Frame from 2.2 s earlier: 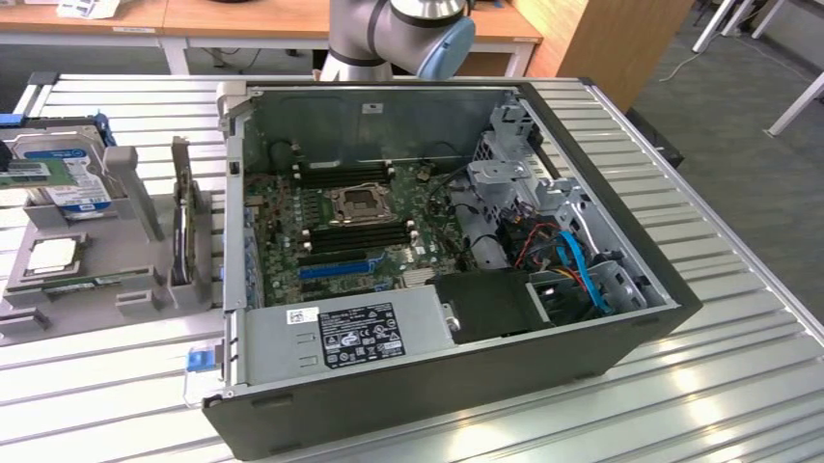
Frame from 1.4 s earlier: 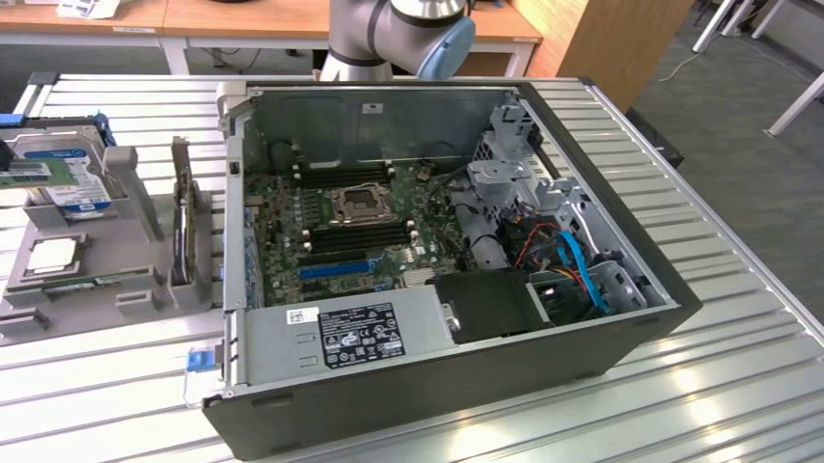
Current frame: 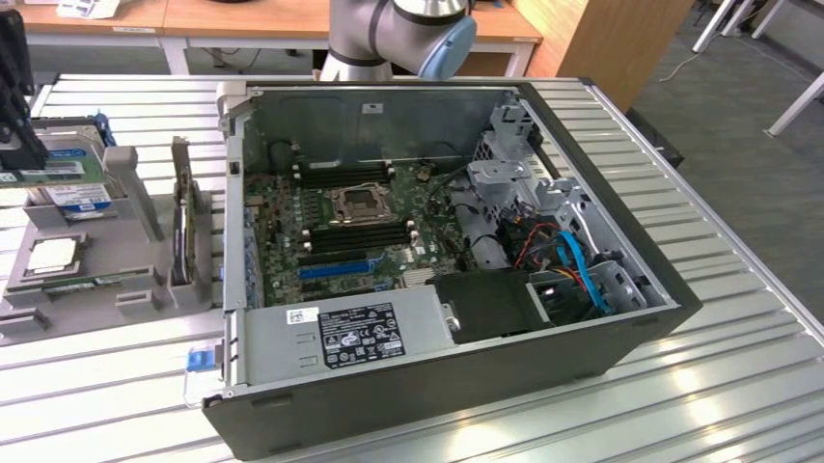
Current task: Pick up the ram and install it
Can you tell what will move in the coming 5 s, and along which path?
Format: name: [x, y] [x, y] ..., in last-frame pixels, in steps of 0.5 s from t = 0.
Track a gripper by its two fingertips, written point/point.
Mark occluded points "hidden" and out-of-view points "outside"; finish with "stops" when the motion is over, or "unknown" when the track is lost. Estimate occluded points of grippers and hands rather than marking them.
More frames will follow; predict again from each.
green RAM stick: [4, 174] [19, 173] [34, 172] [51, 171] [71, 170] [86, 169] [102, 168] [126, 167] [147, 165] [166, 165] [183, 164]
black robot gripper: [24, 170]/[27, 163] [42, 169]/[45, 162] [59, 168]/[62, 161] [78, 167]/[80, 160] [98, 166]/[100, 159] [115, 165]/[117, 159] [132, 164]/[135, 158] [155, 163]/[157, 156] [176, 162]/[178, 155] [196, 161]/[197, 154] [212, 160]/[213, 154]

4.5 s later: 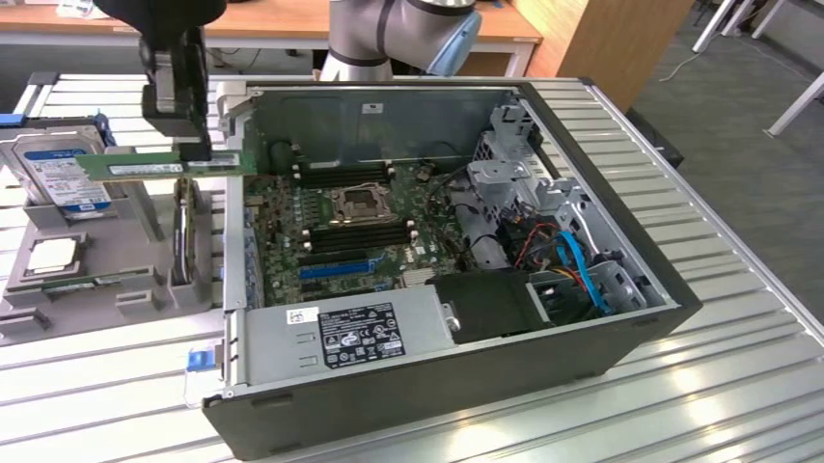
green RAM stick: [166, 165] [183, 164] [199, 163] [214, 162] [229, 162] [244, 161] [263, 159] [276, 159] [291, 159] [305, 158] [318, 158]
black robot gripper: [196, 161]/[197, 154] [212, 160]/[213, 154] [228, 159]/[229, 153] [243, 159]/[244, 152] [258, 158]/[259, 152] [274, 157]/[274, 151] [291, 156]/[291, 149] [305, 156]/[305, 149] [319, 155]/[319, 149] [333, 154]/[333, 148] [347, 154]/[347, 147]

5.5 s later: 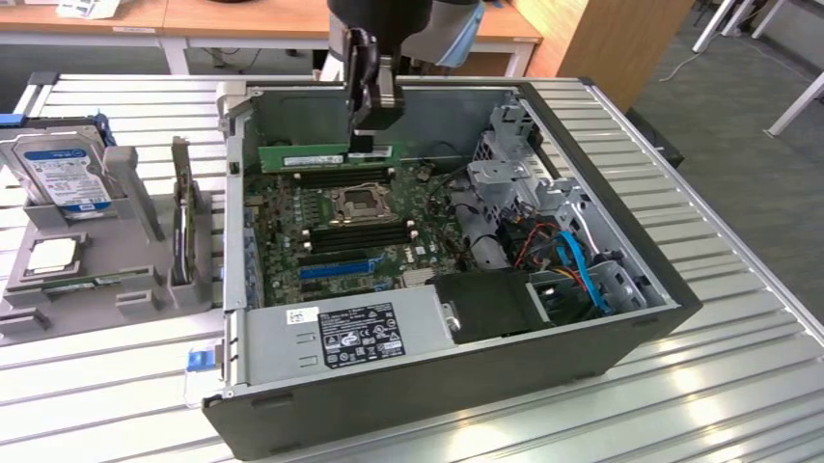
green RAM stick: [331, 157] [346, 156] [357, 156] [367, 156] [367, 158] [367, 160] [366, 163] [366, 168] [366, 174] [365, 178] [364, 182]
black robot gripper: [360, 153]/[360, 147] [375, 152]/[375, 146] [387, 152]/[387, 145] [397, 152]/[397, 145] [396, 154]/[396, 147] [396, 156]/[396, 149] [395, 159]/[395, 153] [394, 164]/[394, 158] [393, 170]/[393, 164] [393, 174]/[393, 168] [393, 178]/[393, 171]

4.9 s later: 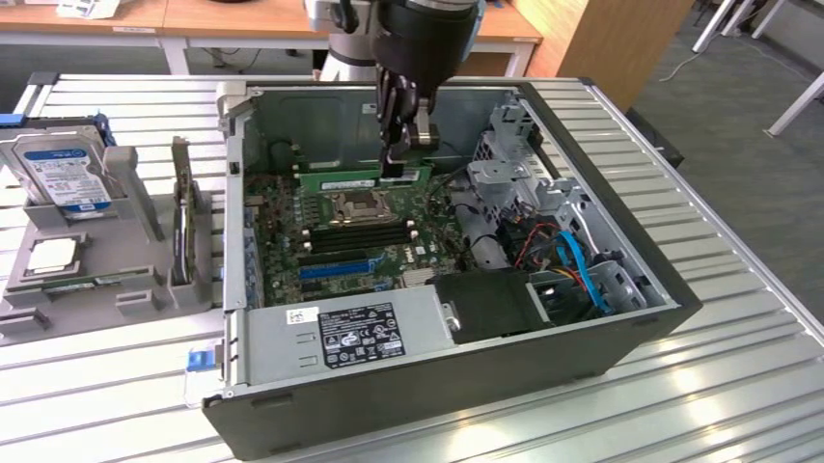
green RAM stick: [364, 181] [364, 182] [363, 183] [363, 182] [362, 178] [361, 174] [360, 170] [359, 167] stops
black robot gripper: [393, 177]/[393, 171] [392, 179]/[392, 173] [392, 181]/[392, 174] [390, 179]/[390, 172] [389, 175]/[389, 168] [387, 171]/[387, 164] [385, 167]/[385, 160] [383, 163]/[383, 156] stops

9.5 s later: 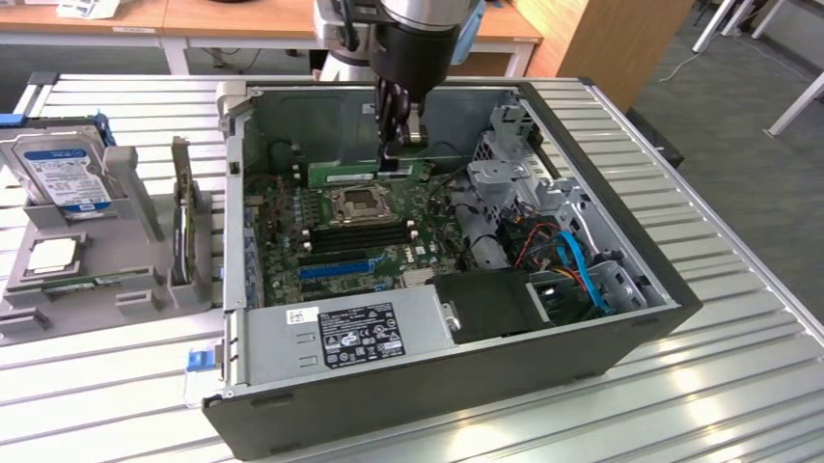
green RAM stick: [364, 175] [364, 178] [364, 181] [363, 183] [363, 187] [363, 190] [362, 193] [362, 197] stops
black robot gripper: [389, 171]/[389, 166] [388, 174]/[388, 169] [388, 177]/[388, 172] [388, 180]/[388, 174] [387, 183]/[387, 178] [386, 186]/[386, 181] [386, 190]/[386, 184] [385, 193]/[385, 188] [385, 195]/[385, 190] stops

